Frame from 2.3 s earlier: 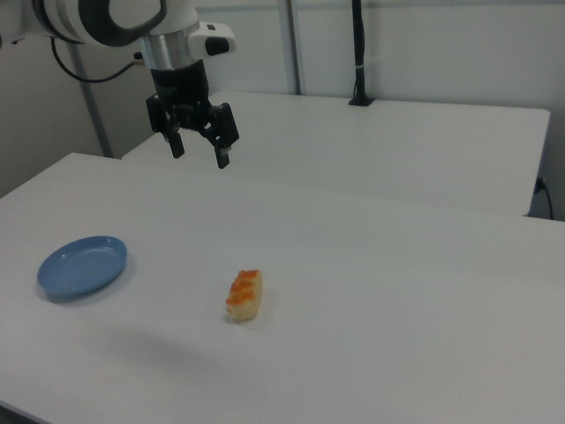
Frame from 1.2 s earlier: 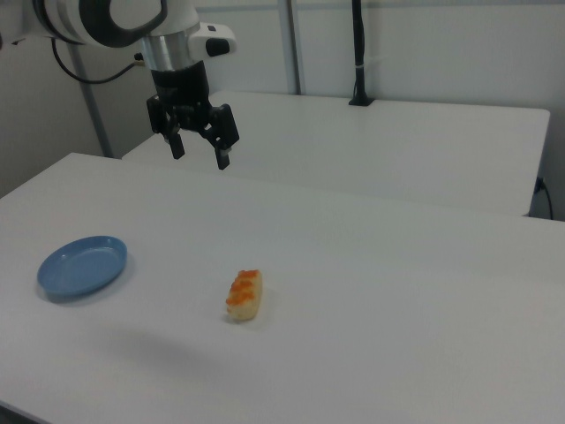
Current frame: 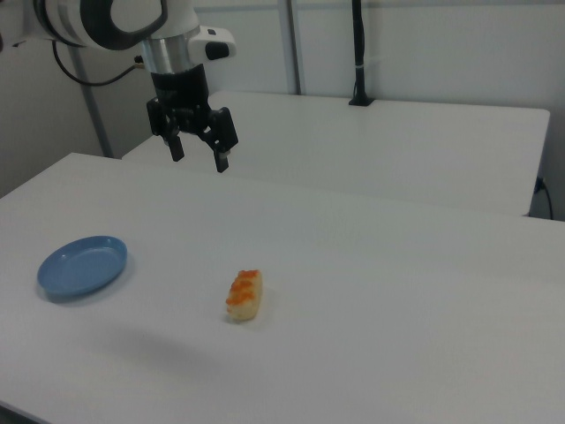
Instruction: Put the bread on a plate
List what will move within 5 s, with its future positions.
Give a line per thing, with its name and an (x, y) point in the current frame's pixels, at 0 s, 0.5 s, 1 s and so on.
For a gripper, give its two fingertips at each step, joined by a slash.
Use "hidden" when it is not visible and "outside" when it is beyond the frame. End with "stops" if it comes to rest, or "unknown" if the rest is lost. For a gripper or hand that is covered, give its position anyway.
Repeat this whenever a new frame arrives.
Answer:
toasted bread piece: (245, 295) (245, 295) (245, 295) (245, 295) (245, 295) (245, 295) (245, 295) (228, 283) (199, 263) (171, 242) (125, 234)
gripper: (221, 169)/(181, 160) (220, 170)/(180, 161) (221, 181)/(179, 172) (233, 213)/(190, 206) (242, 246)/(203, 240) (240, 273)/(201, 266) (257, 287)/(219, 280) (257, 294)/(224, 288) (252, 284)/(231, 280) (193, 240)/(170, 238) (125, 232)/(106, 229)

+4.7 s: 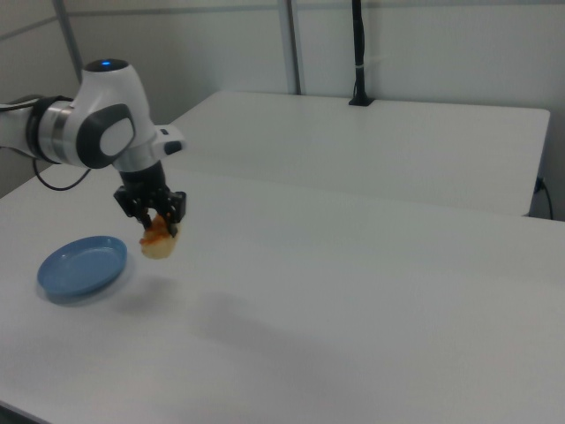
toasted bread piece: (161, 235) (104, 233) (89, 242) (81, 253) (81, 257) (84, 258) stops
gripper: (170, 234)/(148, 232) (110, 232)/(91, 228) (101, 245)/(87, 238) (87, 252)/(74, 245) (89, 255)/(76, 249) (93, 255)/(71, 244) (103, 237)/(84, 225) (130, 191)/(108, 184) (188, 174)/(153, 164) (223, 175)/(188, 162) (248, 177)/(213, 166)

